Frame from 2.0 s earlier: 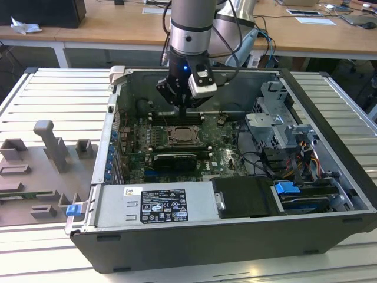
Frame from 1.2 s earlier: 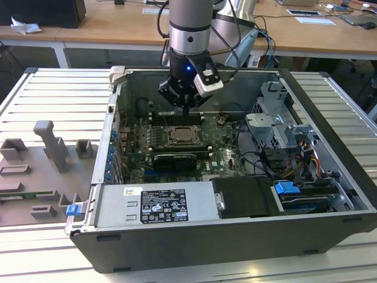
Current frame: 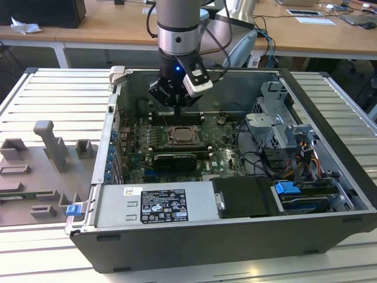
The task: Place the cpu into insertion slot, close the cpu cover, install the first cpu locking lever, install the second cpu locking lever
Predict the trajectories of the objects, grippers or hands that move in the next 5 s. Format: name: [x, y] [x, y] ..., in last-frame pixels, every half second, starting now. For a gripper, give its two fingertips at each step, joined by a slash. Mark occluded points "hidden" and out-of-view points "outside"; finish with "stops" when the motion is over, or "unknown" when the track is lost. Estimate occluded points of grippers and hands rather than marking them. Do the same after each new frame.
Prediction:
gripper: [177, 119]/[177, 119] [174, 119]/[173, 119] [166, 119]/[166, 119] [165, 119]/[164, 119] [160, 119]/[160, 119] [157, 119]/[157, 119] [156, 116]/[156, 116] stops

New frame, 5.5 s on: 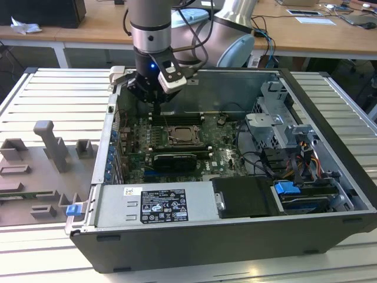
metal cpu locking lever: [165, 120] [169, 121] [172, 121] [176, 121] [180, 121] stops
gripper: [158, 114]/[158, 114] [161, 114]/[161, 114] [167, 115]/[167, 115] [175, 115]/[174, 115] [177, 115]/[177, 115] [177, 114]/[177, 114] [179, 116]/[179, 116] [181, 117]/[180, 117] [181, 118]/[181, 118] [183, 118]/[183, 118] [184, 119]/[184, 119]

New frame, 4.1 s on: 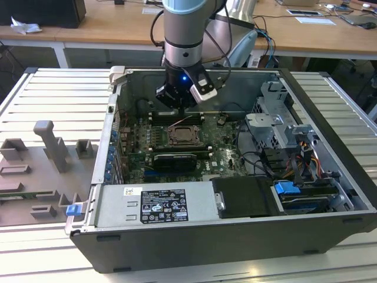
gripper: [181, 118]/[181, 118] [183, 119]/[183, 119] [185, 119]/[184, 119] [186, 120]/[186, 120] [187, 121]/[187, 121] [188, 123]/[188, 123] stops

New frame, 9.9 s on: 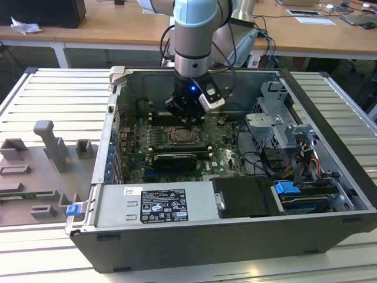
gripper: [188, 129]/[188, 129] [188, 128]/[188, 128] [188, 127]/[188, 127] [188, 127]/[188, 127] [188, 127]/[188, 127] [188, 126]/[188, 126] [188, 124]/[188, 124] [187, 121]/[187, 121] [184, 118]/[184, 118] stops

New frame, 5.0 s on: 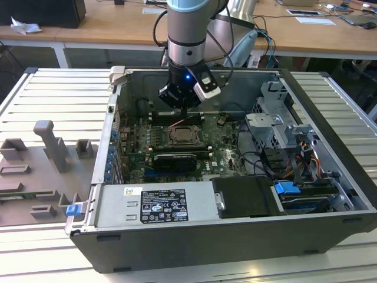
gripper: [184, 118]/[184, 118] [184, 118]/[184, 118] [184, 118]/[184, 118] [185, 117]/[184, 117] [186, 118]/[186, 118] [187, 120]/[187, 120] [188, 122]/[187, 122] stops

